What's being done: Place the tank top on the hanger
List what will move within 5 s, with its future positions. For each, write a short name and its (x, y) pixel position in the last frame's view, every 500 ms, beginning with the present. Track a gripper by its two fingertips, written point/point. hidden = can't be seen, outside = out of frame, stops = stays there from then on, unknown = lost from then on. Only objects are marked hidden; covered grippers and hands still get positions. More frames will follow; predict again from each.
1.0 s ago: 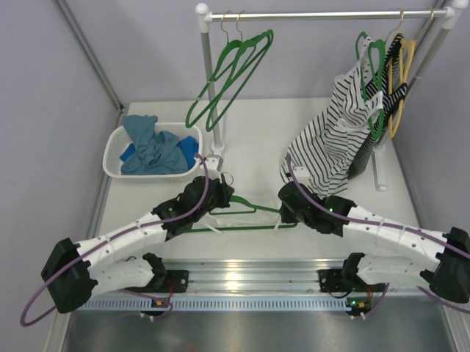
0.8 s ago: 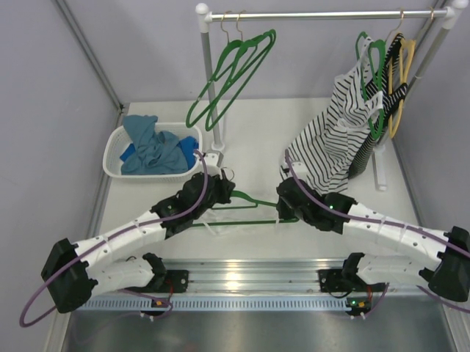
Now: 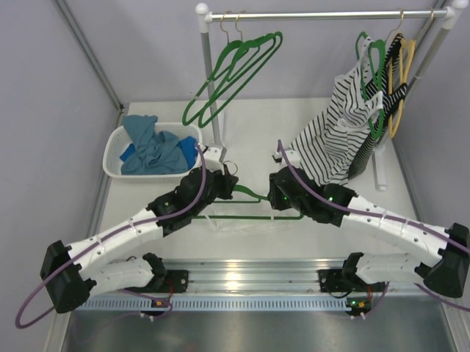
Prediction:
green hanger: (241, 203) (243, 190) (246, 176) (251, 172) (256, 169) (262, 167) (280, 151) (302, 128) (324, 105) (333, 83) (331, 82)
white tank top: (243, 212) (242, 208) (241, 205) (241, 202) (242, 200) (242, 198) (259, 188) (281, 174) (302, 159) (307, 142) (308, 142)
robot's left gripper: (236, 178)/(236, 178) (237, 161)/(237, 161) (239, 145)/(239, 145) (244, 134)/(244, 134) (251, 132)/(251, 132) (248, 123)/(262, 132) (238, 112)/(257, 123) (218, 98)/(237, 110) (217, 105)/(236, 117) (216, 110)/(235, 122) (216, 115)/(235, 125)
robot's right gripper: (269, 196)/(273, 195) (267, 186)/(281, 176) (265, 170)/(278, 156) (257, 176)/(266, 162) (262, 167)/(263, 166) (271, 167)/(271, 167) (284, 169)/(284, 168) (312, 140)/(313, 140) (332, 104)/(333, 104) (340, 78)/(341, 78) (337, 78)/(338, 78)

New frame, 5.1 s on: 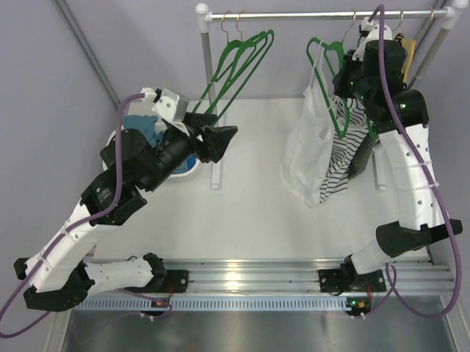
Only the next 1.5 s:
robot's left gripper: (216, 116)/(235, 126) (217, 122)/(236, 132) (216, 136)/(234, 144) (211, 164)/(229, 169)
robot's right gripper: (336, 79)/(337, 79) (329, 83)/(346, 85) (336, 108)/(369, 111) (341, 162)/(371, 164)

